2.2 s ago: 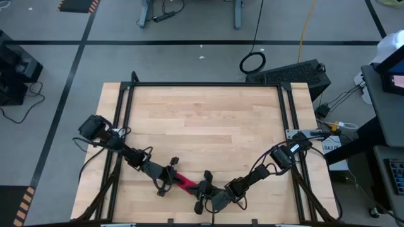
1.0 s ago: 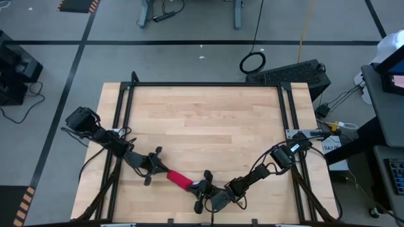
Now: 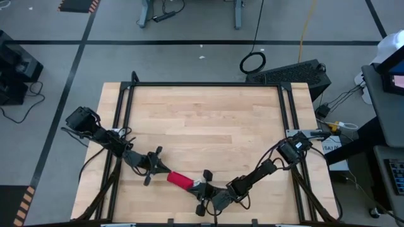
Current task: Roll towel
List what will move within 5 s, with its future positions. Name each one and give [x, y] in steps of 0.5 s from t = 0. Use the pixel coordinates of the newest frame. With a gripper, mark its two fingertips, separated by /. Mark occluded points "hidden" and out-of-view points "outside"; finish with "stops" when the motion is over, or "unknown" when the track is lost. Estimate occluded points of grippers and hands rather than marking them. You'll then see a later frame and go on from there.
robot's left gripper: [171, 173]/[171, 173] [171, 170]/[171, 171] [174, 158]/[174, 158] [181, 149]/[181, 150] [182, 145]/[182, 145] [182, 140]/[182, 140] [180, 139]/[180, 140] [175, 138]/[175, 139] [174, 138]/[174, 139] [171, 133]/[171, 134] [169, 132]/[169, 133]
robot's right gripper: [185, 189]/[185, 189] [200, 177]/[200, 177] [223, 166]/[223, 166] [235, 156]/[235, 156] [239, 150]/[239, 150] [239, 148]/[239, 148] [240, 145]/[240, 145] [239, 143]/[239, 142] [240, 136]/[240, 136] [244, 136]/[244, 136] [246, 140]/[246, 140]

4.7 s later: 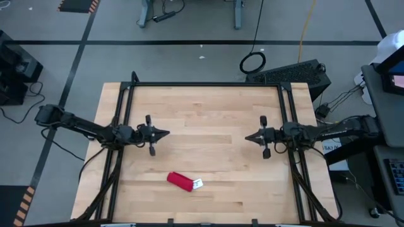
robot's left gripper: [170, 133]/[170, 133] [169, 132]/[169, 133] [169, 132]/[169, 132] [166, 130]/[166, 131] [163, 131]/[163, 131] [159, 131]/[159, 131] stops
robot's right gripper: [244, 138]/[244, 138] [248, 138]/[248, 138] [253, 137]/[253, 137] stops

